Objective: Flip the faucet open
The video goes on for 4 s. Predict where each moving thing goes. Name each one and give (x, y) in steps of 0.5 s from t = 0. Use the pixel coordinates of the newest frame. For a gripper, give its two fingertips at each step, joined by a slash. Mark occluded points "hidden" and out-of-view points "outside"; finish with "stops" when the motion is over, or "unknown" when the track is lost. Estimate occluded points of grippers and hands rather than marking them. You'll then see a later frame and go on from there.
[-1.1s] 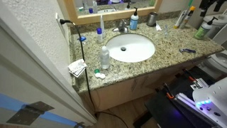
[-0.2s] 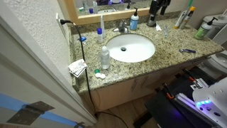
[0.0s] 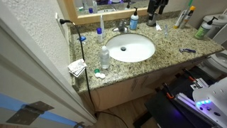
black robot gripper: (150, 20)/(160, 14) (133, 22)/(143, 18) (124, 19)/(135, 17) (122, 20)/(133, 18) (120, 20)/(131, 19) (119, 22)/(129, 22) (118, 26)/(128, 25) (121, 25)/(125, 24) (121, 20)/(124, 20)

